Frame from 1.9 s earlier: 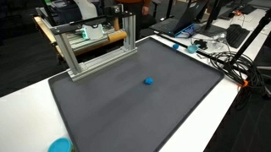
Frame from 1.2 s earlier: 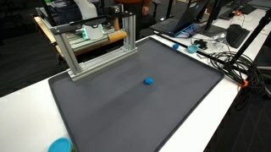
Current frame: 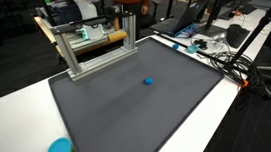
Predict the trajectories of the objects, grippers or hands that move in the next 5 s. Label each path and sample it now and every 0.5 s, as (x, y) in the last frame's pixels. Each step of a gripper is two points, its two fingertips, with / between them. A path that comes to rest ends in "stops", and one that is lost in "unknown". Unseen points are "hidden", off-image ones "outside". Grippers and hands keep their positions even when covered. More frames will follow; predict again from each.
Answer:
gripper: outside outside outside (105, 1)/outside (105, 6)/(122, 5) (107, 11)/(122, 10) (108, 11)/(123, 10) (110, 10)/(125, 8) (110, 11)/(124, 9) (109, 11)/(123, 10) (110, 12)/(122, 11)

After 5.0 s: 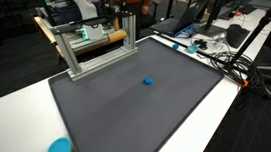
wooden roller: (117, 32) (117, 32) (118, 32) (118, 32) (121, 31) (125, 33) (131, 39) (136, 46) (141, 53) (144, 62) (147, 70)
gripper: (110, 12)/(122, 11) (110, 12)/(121, 11) (108, 12)/(121, 10) (110, 13)/(118, 12) (112, 13)/(119, 12) (122, 6)/(129, 5) (133, 4)/(142, 3) (135, 14)/(144, 13) (135, 37)/(144, 35) (138, 46)/(147, 44) (144, 55)/(152, 52)

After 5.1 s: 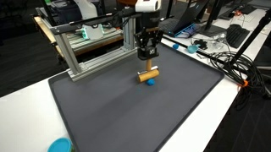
wooden roller: (148, 72) (149, 67) (154, 65) (149, 70) (148, 72) (147, 74) (149, 73) (150, 72) (150, 73) (149, 75) (149, 77)
gripper: (145, 55)/(153, 53) (147, 50)/(154, 48) (151, 45)/(158, 43) (146, 51)/(154, 49) (144, 55)/(152, 53) (144, 57)/(152, 55) (146, 49)/(153, 47) (153, 44)/(160, 42) (147, 53)/(155, 52) (146, 56)/(154, 54) (145, 60)/(154, 58)

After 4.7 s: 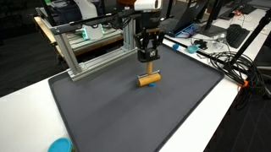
wooden roller: (149, 76) (149, 78) (148, 77) (148, 77) (147, 77) (146, 76) (145, 76) (145, 76) (144, 76) (143, 75) (138, 70)
gripper: (146, 57)/(154, 55) (145, 61)/(153, 59) (145, 60)/(153, 58) (145, 60)/(153, 58) (144, 60)/(152, 58) (143, 60)/(151, 58) (143, 59)/(150, 58) (142, 59)/(149, 58) (141, 59)/(149, 58) (140, 59)/(148, 57) (137, 56)/(144, 54)

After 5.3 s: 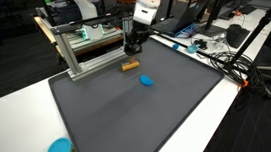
wooden roller: (131, 64) (145, 65) (148, 66) (147, 68) (145, 72) (148, 77) (153, 81) (158, 77) (158, 60) (144, 45) (138, 43)
gripper: (131, 51)/(137, 49) (144, 50)/(150, 48) (151, 45)/(158, 43) (144, 52)/(151, 49) (143, 55)/(151, 53) (145, 60)/(152, 57) (149, 65)/(157, 62) (155, 66)/(162, 63) (159, 41)/(163, 38) (147, 27)/(149, 23) (144, 26)/(144, 21)

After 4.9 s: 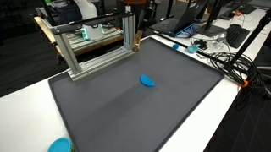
wooden roller: (137, 42) (141, 45) (141, 51) (141, 54) (151, 52) (151, 53) (148, 64) (146, 72) (145, 76) stops
gripper: (143, 25)/(143, 20) (151, 28)/(150, 23) (151, 32)/(147, 27) (150, 35)/(146, 30) (159, 33)/(152, 29) (155, 35)/(148, 31) (152, 48)/(146, 44) (150, 58)/(144, 53) (149, 61)/(143, 56) stops

